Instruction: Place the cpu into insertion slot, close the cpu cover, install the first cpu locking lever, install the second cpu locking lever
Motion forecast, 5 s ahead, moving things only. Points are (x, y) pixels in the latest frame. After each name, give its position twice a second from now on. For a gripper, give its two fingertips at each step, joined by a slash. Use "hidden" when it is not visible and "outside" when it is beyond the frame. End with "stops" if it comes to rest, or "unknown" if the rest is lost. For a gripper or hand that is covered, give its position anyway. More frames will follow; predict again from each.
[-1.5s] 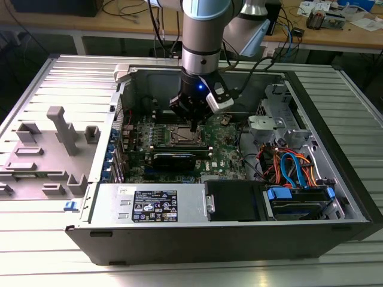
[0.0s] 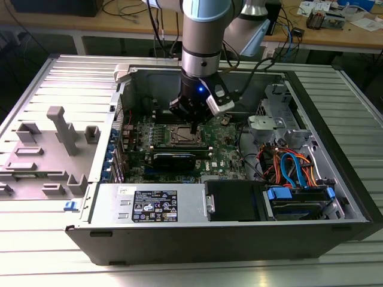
gripper: (194, 132)/(193, 132) (194, 129)/(194, 129) (194, 131)/(194, 131) (194, 132)/(194, 132) (195, 133)/(194, 133) (193, 134)/(193, 134) (192, 136)/(192, 136) (191, 137)/(191, 137) (189, 137)/(189, 137) stops

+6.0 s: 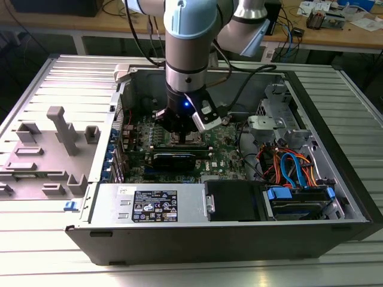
gripper: (183, 140)/(182, 140) (180, 141)/(179, 141) (179, 143)/(179, 143) (177, 143)/(177, 143) (174, 143)/(174, 143) (172, 144)/(171, 144) stops

